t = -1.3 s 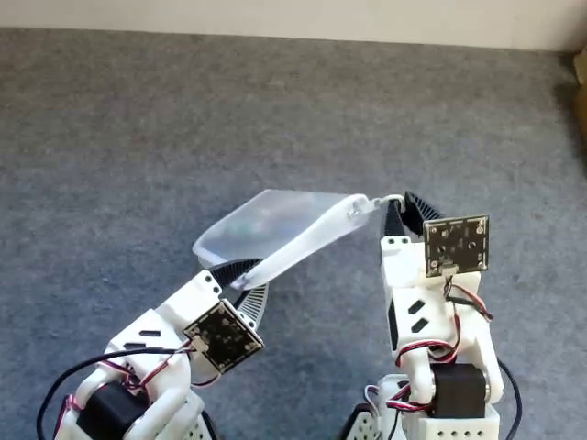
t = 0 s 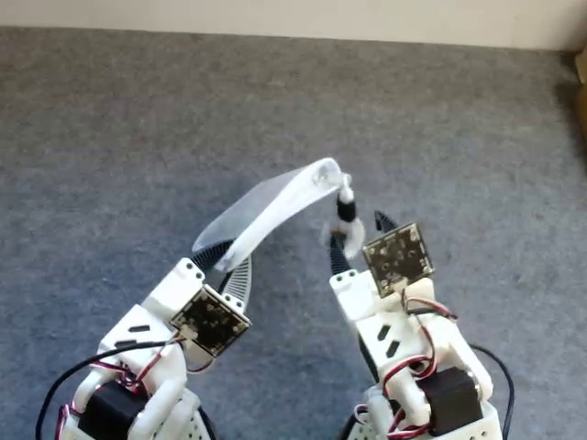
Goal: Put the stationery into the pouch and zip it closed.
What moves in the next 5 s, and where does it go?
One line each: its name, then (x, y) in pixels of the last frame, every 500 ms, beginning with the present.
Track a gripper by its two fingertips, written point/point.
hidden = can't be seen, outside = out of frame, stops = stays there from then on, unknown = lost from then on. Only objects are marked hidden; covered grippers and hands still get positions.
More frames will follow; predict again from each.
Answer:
translucent zipper pouch with stationery: (269, 212) (276, 233) (273, 226) (276, 250) (279, 274) (282, 298) stops
left gripper: (244, 238)/(249, 244) (238, 250)/(261, 270) (233, 246)/(260, 265) (227, 245)/(246, 259) (222, 244)/(232, 253) (216, 244)/(218, 247) (181, 232)/(183, 236) (160, 248)/(164, 251) (164, 267)/(168, 270) (168, 282)/(173, 285) (168, 293)/(172, 296)
right gripper: (333, 233)/(376, 211) (344, 241)/(388, 218) (344, 240)/(387, 218) (354, 233)/(385, 218) (363, 227)/(383, 218) (373, 220)/(381, 218) (380, 220)/(387, 219) (378, 251)/(384, 249) (371, 272)/(376, 270) (366, 289)/(371, 287) (364, 306)/(369, 304)

